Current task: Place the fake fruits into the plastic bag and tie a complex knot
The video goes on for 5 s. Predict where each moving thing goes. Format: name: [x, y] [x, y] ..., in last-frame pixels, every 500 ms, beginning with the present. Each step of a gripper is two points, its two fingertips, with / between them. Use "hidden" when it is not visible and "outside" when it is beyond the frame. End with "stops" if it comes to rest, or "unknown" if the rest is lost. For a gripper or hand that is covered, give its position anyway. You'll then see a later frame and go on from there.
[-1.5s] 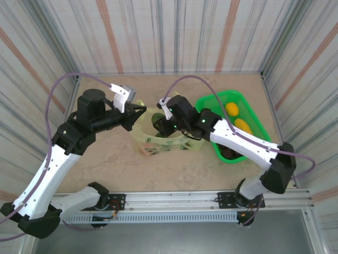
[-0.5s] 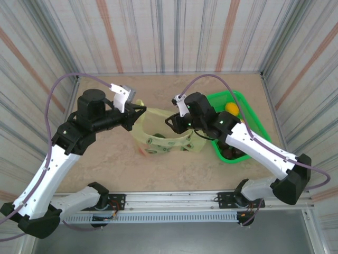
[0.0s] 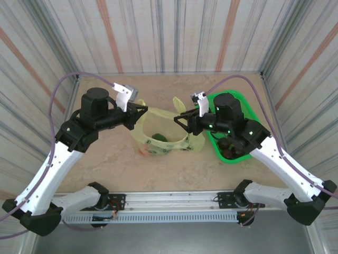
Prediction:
robot's right gripper: [175, 120]/[181, 116] [207, 107]/[213, 107] [224, 108]/[232, 111] [224, 101]/[236, 104] [223, 104]/[236, 107] [221, 104]/[235, 107] [221, 110]/[237, 110] [221, 109]/[232, 109] [220, 106]/[232, 106] [209, 102]/[222, 102] [206, 132]/[216, 126]

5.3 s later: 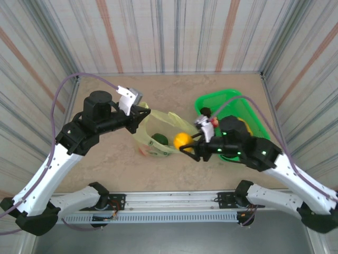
yellow lemon: [183, 142] [162, 126] [180, 148] [180, 149] stops
red apple: [212, 122] [212, 122] [212, 122] [212, 122] [212, 122] [212, 122] [213, 121] [214, 117] [215, 114] [214, 110] [199, 128]
robot's right gripper: [181, 149]/[189, 140] [159, 133]/[171, 126] [162, 131]/[176, 124] [169, 128]/[176, 124] [203, 120]/[208, 118] [216, 129]/[224, 133] [212, 119]/[222, 126] [208, 121]/[219, 128] [209, 119]/[217, 124] [213, 110]/[222, 114] [204, 131]/[212, 129]

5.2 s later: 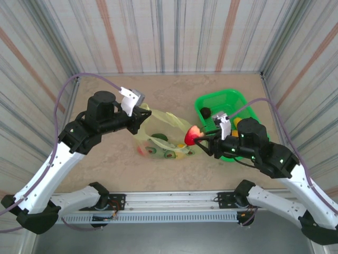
red apple: [193, 136] [170, 133] hidden hidden [171, 141] stops
dark purple round fruit: hidden hidden hidden hidden hidden [223, 142] [223, 142] [221, 142] [221, 137] [222, 123] [216, 124]
robot's right gripper: [195, 141]/[201, 136] [170, 138]/[178, 132] [167, 134]/[178, 127] [169, 133]/[176, 129] [184, 134]/[189, 130] [217, 126]/[224, 127] [219, 137]/[229, 140] [217, 137]/[229, 141] [216, 138]/[226, 141] [219, 121]/[229, 124] [215, 122]/[224, 123]

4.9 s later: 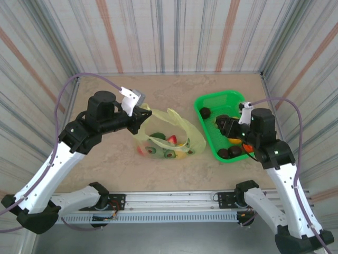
red apple: [171, 141] [171, 141] [171, 141] [171, 141] hidden [179, 139] stops
dark purple round fruit: [223, 122] [189, 135] [172, 131] [168, 128] hidden [169, 141] stops
green plastic fruit basket: [230, 126] [230, 126] [230, 126] [230, 126] [230, 126] [230, 126] [230, 126] [230, 126] [230, 126] [226, 114] [222, 98]
robot's right gripper: [217, 121]/[227, 122] [188, 137]/[195, 132] [159, 139]/[169, 133] [163, 127]/[174, 125] [155, 135]/[168, 132] [160, 131]/[167, 129] [163, 138]/[168, 135] [219, 127]/[224, 129] [243, 163]/[245, 165] [233, 150]/[237, 155] [230, 113]/[236, 122]

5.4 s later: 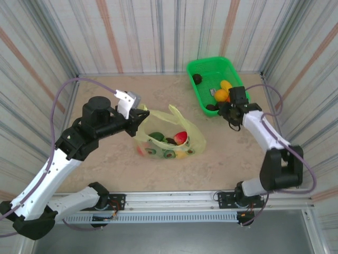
yellow-green plastic bag: [169, 134] [170, 134] [171, 135] [171, 135] [171, 135] [169, 133] [169, 133] [170, 133] [173, 131] [175, 130] [175, 130]
green avocado: [156, 138] [156, 138] [156, 138] [156, 138] [156, 138] [158, 140] [158, 140] [158, 140] [160, 141] [162, 142] [163, 142]
robot's left gripper: [148, 113]/[148, 113] [149, 118]/[149, 118] [155, 123]/[155, 123] [155, 120]/[155, 120] [154, 120]/[155, 120] [138, 110]/[148, 119] [136, 107]/[152, 122] [148, 105]/[161, 120] [152, 108]/[158, 114] [158, 111]/[158, 112] [157, 113]/[157, 113]
robot's right gripper: [222, 111]/[231, 118] [193, 114]/[201, 108] [158, 109]/[164, 104] [150, 120]/[156, 114] [149, 116]/[150, 115] [149, 101]/[150, 101] [151, 106]/[152, 106] [150, 103]/[150, 103] [154, 99]/[154, 99] [158, 98]/[158, 98] [176, 102]/[176, 102]

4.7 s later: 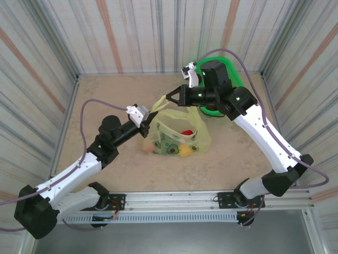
robot's left gripper: [157, 112]/[157, 112] [160, 114]/[160, 114] [151, 113]/[151, 113] [152, 114]/[152, 114] [152, 113]/[152, 113] [152, 113]/[152, 113] [158, 109]/[158, 109] [164, 117]/[164, 118] [164, 118]/[166, 119] [164, 116]/[164, 116] [164, 116]/[164, 116]
robot's right gripper: [168, 97]/[168, 97] [176, 100]/[176, 101] [187, 104]/[196, 97] [187, 110]/[191, 100] [176, 112]/[177, 104] [170, 111]/[170, 110] [174, 113]/[174, 113] [172, 116]/[172, 116] [166, 118]/[166, 118] [166, 121]/[167, 117] [174, 122]/[177, 113]

